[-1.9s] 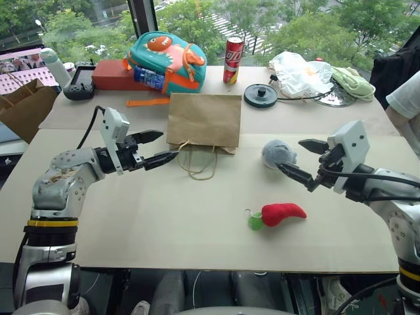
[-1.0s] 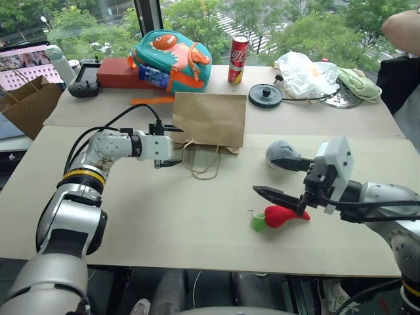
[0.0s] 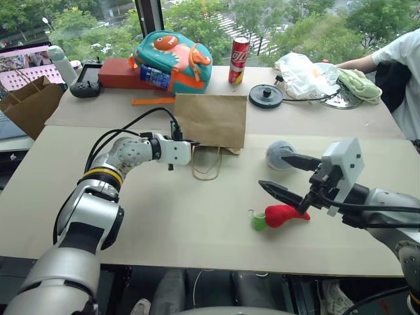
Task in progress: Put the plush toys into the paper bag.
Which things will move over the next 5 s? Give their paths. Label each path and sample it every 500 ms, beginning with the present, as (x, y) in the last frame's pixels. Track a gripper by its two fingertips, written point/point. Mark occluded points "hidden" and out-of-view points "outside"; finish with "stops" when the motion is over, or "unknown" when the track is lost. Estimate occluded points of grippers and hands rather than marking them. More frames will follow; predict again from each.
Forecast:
grey round plush toy: (283, 155) (281, 155) (279, 154) (278, 154) (277, 154) (278, 154) (278, 154) (277, 154) stops
left gripper: (199, 145)/(199, 143) (199, 125)/(199, 123) (203, 114)/(203, 111) (210, 111)/(209, 108) (204, 98)/(203, 95) (198, 92)/(197, 89) (200, 105)/(199, 102) (199, 106)/(198, 102) (201, 104)/(200, 101) (204, 102)/(203, 98) (203, 100)/(201, 96)
right gripper: (258, 181)/(281, 157) (250, 183)/(273, 160) (236, 165)/(248, 154) (221, 145)/(225, 142) (215, 148)/(218, 146) (215, 152)/(218, 150) (221, 146)/(224, 143) (258, 152)/(262, 140) (235, 140)/(239, 134) (212, 143)/(215, 140) (211, 146)/(215, 143)

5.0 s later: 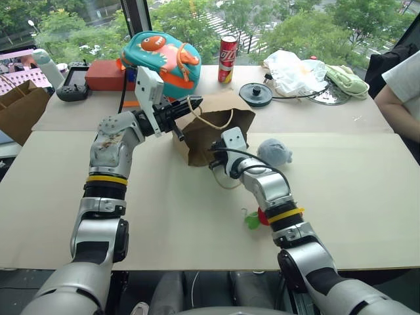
grey round plush toy: (274, 153) (274, 153) (273, 155) (272, 155) (272, 155) (250, 149) (227, 144) (226, 127) (219, 127) (224, 123) (225, 122)
left gripper: (203, 100)/(201, 96) (204, 101)/(202, 99) (205, 102)/(203, 99) (205, 102)/(204, 100) (205, 102)/(204, 100) (206, 103)/(204, 100) (206, 103)/(205, 100) (209, 104)/(207, 101) stops
right gripper: (211, 146)/(215, 143) (221, 143)/(226, 140) (248, 151)/(260, 141) (264, 156)/(277, 143) (267, 157)/(273, 145) (247, 150)/(254, 141) (224, 143)/(233, 135) (225, 129)/(231, 121) (219, 134)/(226, 118) (250, 155)/(271, 141) (268, 194)/(283, 175)

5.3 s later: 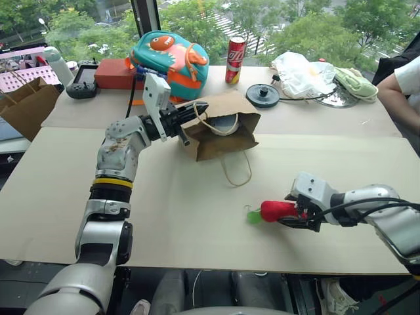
brown paper bag: (218, 125) (218, 125) (218, 124) (217, 123) (215, 121) (215, 124) (216, 124) (217, 125) (215, 123) (214, 124) (225, 140)
grey round plush toy: (224, 122) (224, 122) (224, 122) (224, 121) hidden (223, 122) (223, 122) (223, 122) (224, 120) (228, 123) (234, 139)
red chili pepper plush toy: (276, 211) (264, 200) (239, 165) (216, 135) (204, 131) (206, 133) (206, 133) (206, 133) (208, 130) (212, 130) (219, 146)
left gripper: (209, 105)/(208, 102) (208, 105)/(207, 102) (209, 105)/(208, 102) (210, 105)/(209, 103) (210, 107)/(209, 104) (213, 106)/(211, 104) (213, 106)/(211, 104) (213, 106)/(211, 104) (213, 104)/(212, 102) (215, 89)/(213, 87) (211, 113)/(210, 110)
right gripper: (277, 220)/(285, 198) (268, 205)/(273, 198) (242, 169)/(246, 162) (216, 138)/(220, 129) (202, 135)/(205, 123) (220, 142)/(227, 125) (216, 162)/(221, 145) (215, 172)/(219, 160) (223, 157)/(226, 153) (231, 133)/(234, 130) (229, 138)/(232, 135)

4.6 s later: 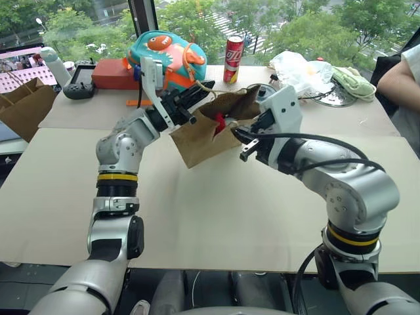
brown paper bag: (215, 126) (227, 144) (228, 144) (229, 144) (229, 144) (224, 144) (224, 143) (223, 143) (224, 141) (229, 142) (229, 139)
grey round plush toy: (229, 126) (235, 142) (235, 142) (236, 142) (236, 142) hidden hidden hidden hidden hidden hidden
red chili pepper plush toy: (213, 132) (221, 150) (221, 150) (222, 150) (222, 150) (217, 148) (216, 146) hidden hidden hidden hidden
left gripper: (215, 83)/(214, 81) (209, 120)/(209, 117) (214, 121)/(203, 117) (207, 145)/(192, 133) (206, 164)/(190, 146) (214, 169)/(198, 149) (217, 173)/(200, 152) (217, 172)/(201, 152) (220, 169)/(205, 153) (216, 161)/(211, 157) (213, 155)/(212, 153)
right gripper: (231, 130)/(234, 127) (228, 140)/(232, 136) (233, 128)/(257, 109) (242, 151)/(255, 138) (243, 163)/(247, 159) (223, 146)/(226, 144) (220, 145)/(223, 142) (216, 145)/(218, 142) (211, 144)/(214, 142) (210, 144)/(213, 142) (224, 153)/(227, 150)

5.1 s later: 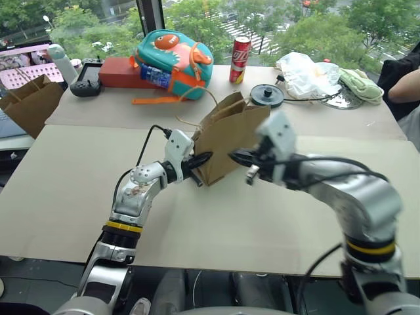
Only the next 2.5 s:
brown paper bag: (229, 138) (224, 140) (223, 166) (221, 180) (219, 180) (217, 180)
left gripper: (213, 154)/(211, 152) (201, 155)/(199, 153) (198, 174)/(197, 171) (196, 185)/(188, 170) (189, 186)/(180, 165) (156, 150)/(154, 130)
right gripper: (228, 155)/(230, 152) (279, 163)/(281, 161) (285, 167)/(287, 165) (287, 172)/(289, 169) (284, 173)/(285, 171) (285, 165)/(287, 163)

